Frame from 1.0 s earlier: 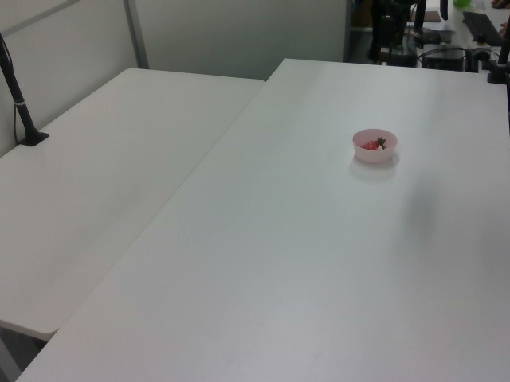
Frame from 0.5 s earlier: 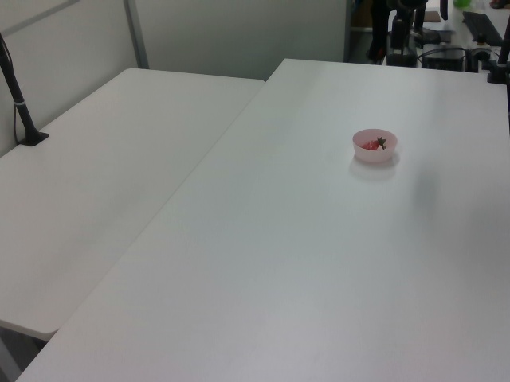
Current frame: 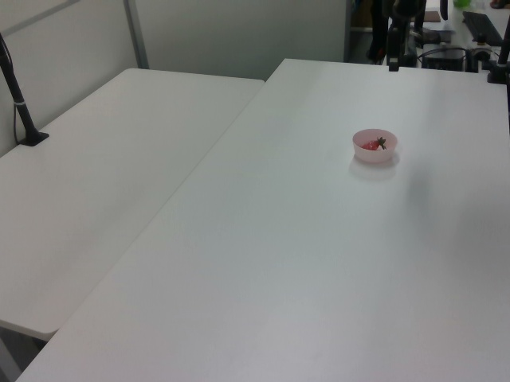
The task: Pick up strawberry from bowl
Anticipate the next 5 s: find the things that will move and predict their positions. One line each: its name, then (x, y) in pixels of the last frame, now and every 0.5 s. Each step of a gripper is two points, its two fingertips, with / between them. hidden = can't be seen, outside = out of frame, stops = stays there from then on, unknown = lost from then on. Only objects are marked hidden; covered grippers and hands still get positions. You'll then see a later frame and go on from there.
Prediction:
red strawberry: (374, 146) (374, 146) (374, 146) (374, 146) (374, 146) (373, 146) (370, 137) (371, 109) (373, 107) (373, 114) (372, 117)
gripper: (400, 56)/(394, 72) (383, 80)/(376, 96) (379, 113)/(373, 125) (381, 129)/(374, 141) (379, 138)/(372, 150) (375, 144)/(370, 154) (373, 138)/(368, 146) (374, 105)/(370, 112) (377, 103)/(374, 111) (379, 100)/(373, 116) (383, 75)/(376, 92)

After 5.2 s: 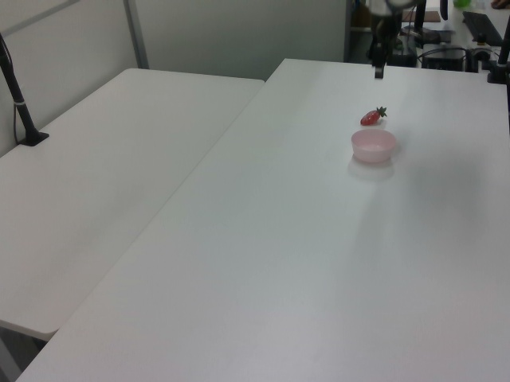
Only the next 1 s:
gripper: (388, 62)/(380, 78) (403, 40)/(391, 54) (384, 48)/(373, 63)

